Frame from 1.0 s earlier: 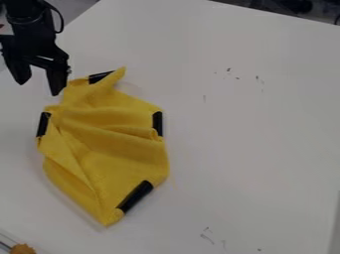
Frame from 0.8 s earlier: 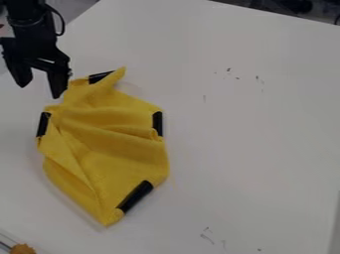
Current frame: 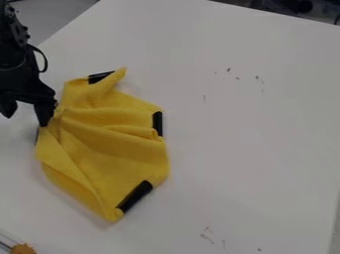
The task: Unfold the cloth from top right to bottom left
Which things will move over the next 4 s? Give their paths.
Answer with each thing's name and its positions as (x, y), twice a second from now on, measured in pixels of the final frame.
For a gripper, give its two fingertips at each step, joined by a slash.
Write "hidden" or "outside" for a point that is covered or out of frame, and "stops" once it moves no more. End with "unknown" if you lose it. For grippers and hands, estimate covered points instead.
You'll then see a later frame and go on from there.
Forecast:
yellow cloth with black tape: (104, 145) (104, 145) (104, 145) (108, 145) (113, 146) (112, 145) (109, 144) (97, 141) (82, 144)
black robot gripper: (8, 117)/(44, 126) (1, 98)/(29, 105) (0, 124)/(28, 129) (14, 133)/(42, 137) (27, 142)/(56, 145) (44, 142)/(56, 143) (40, 136)/(48, 138) (18, 125)/(22, 127) (0, 146)/(0, 148)

